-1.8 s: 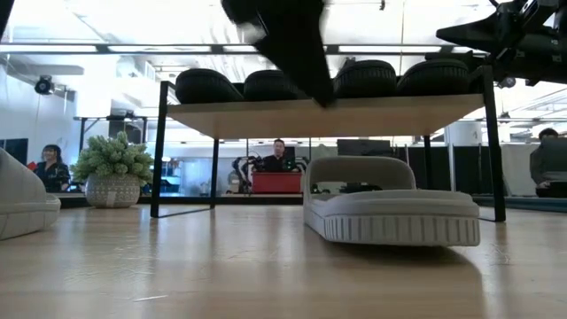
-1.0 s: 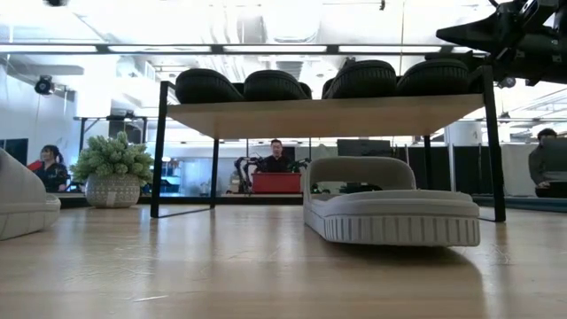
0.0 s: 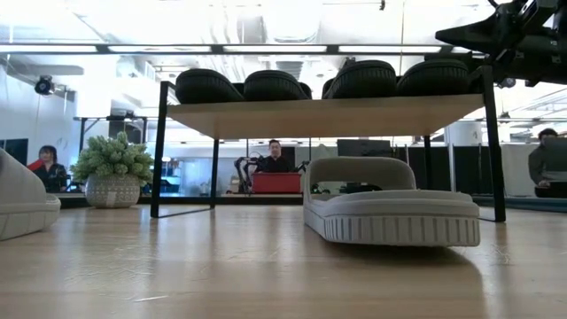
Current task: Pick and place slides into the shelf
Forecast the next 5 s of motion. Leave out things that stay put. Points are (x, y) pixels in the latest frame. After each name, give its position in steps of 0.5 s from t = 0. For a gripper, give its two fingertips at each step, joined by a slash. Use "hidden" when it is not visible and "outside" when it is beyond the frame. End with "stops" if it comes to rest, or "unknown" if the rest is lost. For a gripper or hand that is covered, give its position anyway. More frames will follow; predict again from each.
beige slide sandal: (12, 197) (14, 196) (16, 195) (16, 191) (18, 180) (36, 156) (95, 130) (172, 153) (215, 203) stops
robot's left gripper: outside outside outside outside outside (26, 145)/(26, 145) (182, 106)/(181, 106) (269, 141)/(270, 142) (273, 157)/(284, 165) (264, 119)/(275, 118) (231, 22)/outside

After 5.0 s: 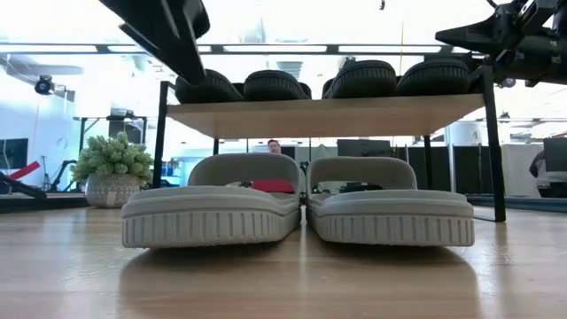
beige slide sandal: (215, 205) (215, 205) (220, 204) (241, 199) (263, 195) stops
beige slide sandal: (384, 205) (384, 205) (384, 205) (384, 205) (384, 205) (384, 205) (384, 205) (378, 204) (363, 201) (346, 196) (346, 196)
robot's left gripper: (231, 22)/outside outside (266, 165)/(266, 164) (311, 195)/(312, 195) (299, 199)/(299, 200) (318, 148)/(318, 148) outside (552, 73)/(554, 70) (436, 168)/(437, 168) (396, 177)/(397, 177) (398, 12)/(399, 10)

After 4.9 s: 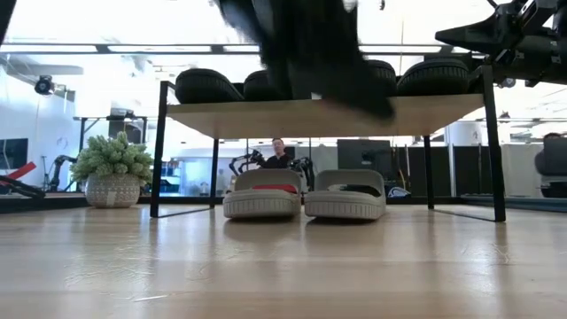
robot's left gripper: (417, 57)/(417, 56) outside outside outside outside outside outside (126, 13)/(125, 12) (131, 33)/(131, 32) stops
robot's right gripper: (435, 38)/(426, 56) (435, 38)/(426, 56) (435, 38)/(426, 57) (436, 35)/(426, 56) outside/(425, 17) outside outside outside/(467, 9) (480, 15)/(460, 32) (478, 26)/(456, 45) outside/(478, 18)

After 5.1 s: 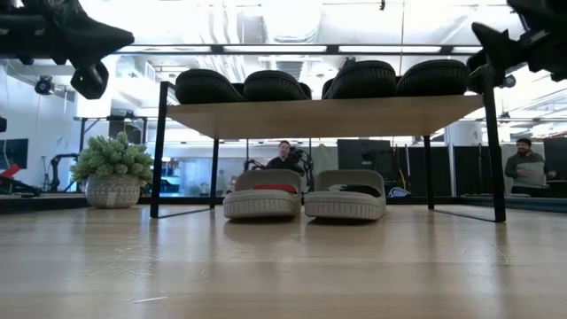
robot's left gripper: (131, 38)/(131, 38) (137, 58)/(137, 57) (140, 84)/(140, 83) (148, 99)/(147, 98) (141, 79)/(141, 79) (141, 77)/(140, 76) (141, 73)/(141, 72) stops
robot's right gripper: outside/(478, 22) (505, 24)/(476, 45) (503, 39)/(474, 57) stops

